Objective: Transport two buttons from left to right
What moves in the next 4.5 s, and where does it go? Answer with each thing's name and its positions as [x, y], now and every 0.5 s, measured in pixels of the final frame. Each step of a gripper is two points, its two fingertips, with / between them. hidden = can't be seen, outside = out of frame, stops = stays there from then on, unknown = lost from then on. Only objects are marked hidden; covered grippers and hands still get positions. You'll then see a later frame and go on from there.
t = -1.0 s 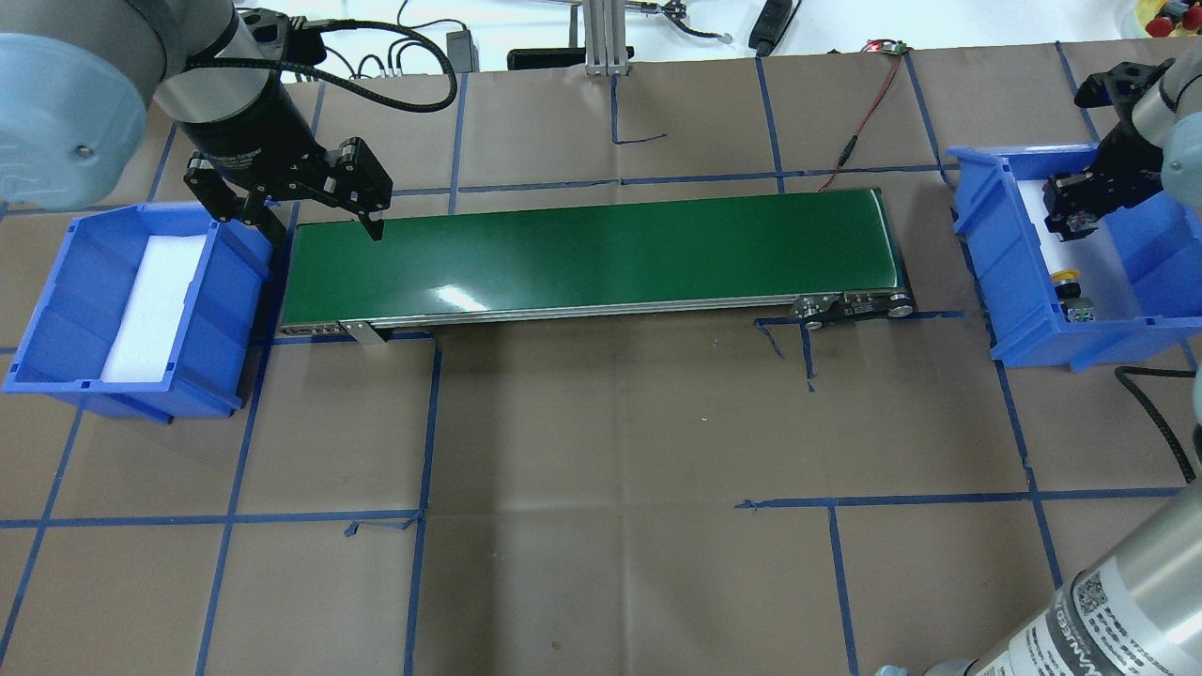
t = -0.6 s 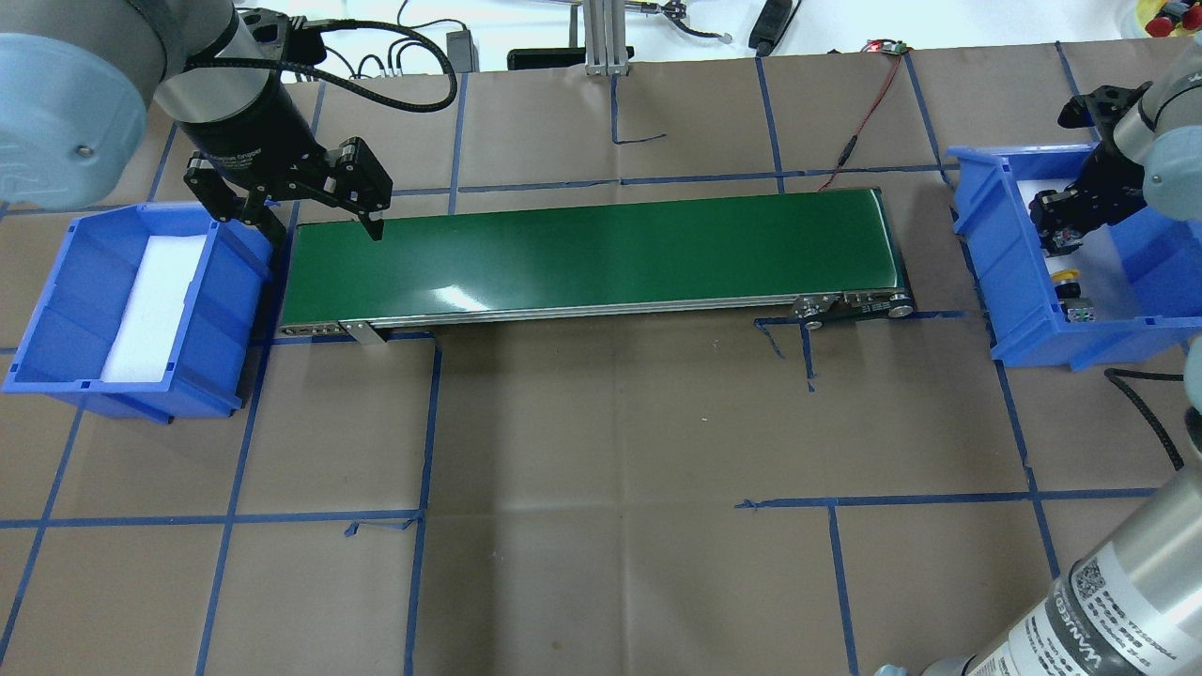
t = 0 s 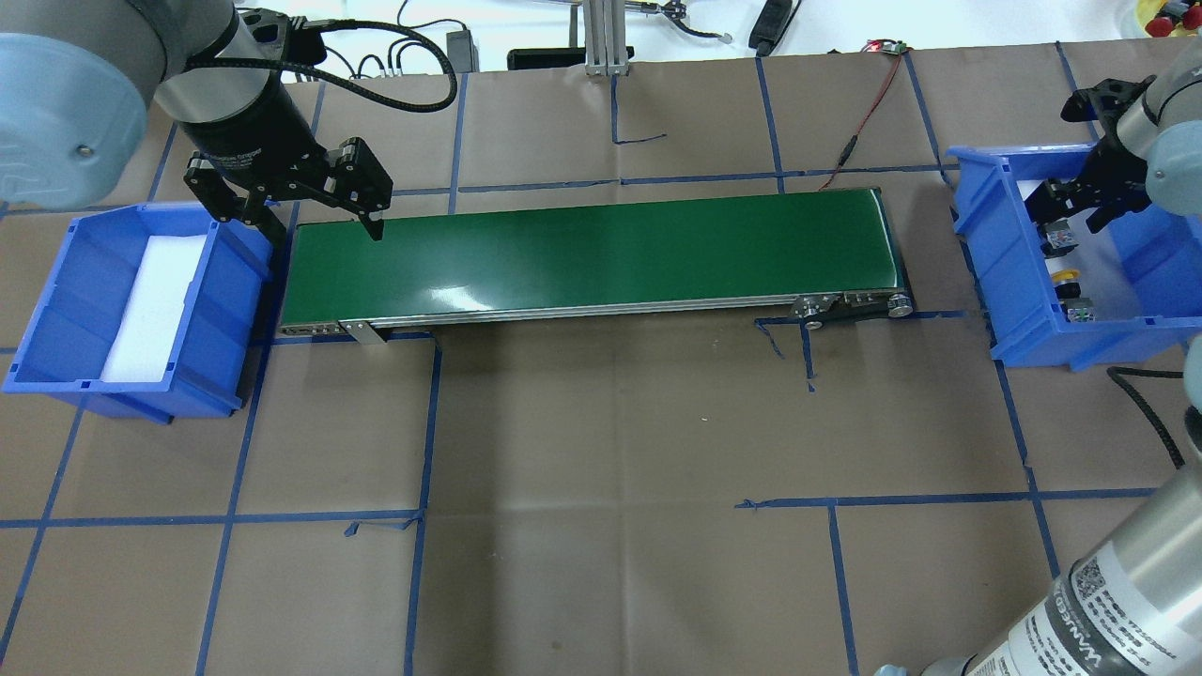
robot's right gripper: [1034, 231]/[1092, 225] [1052, 202]/[1123, 194] [1091, 135]/[1179, 125] [986, 117]/[1082, 117] [863, 164]/[965, 162] [809, 207]/[911, 205] [811, 222]/[915, 215] stops

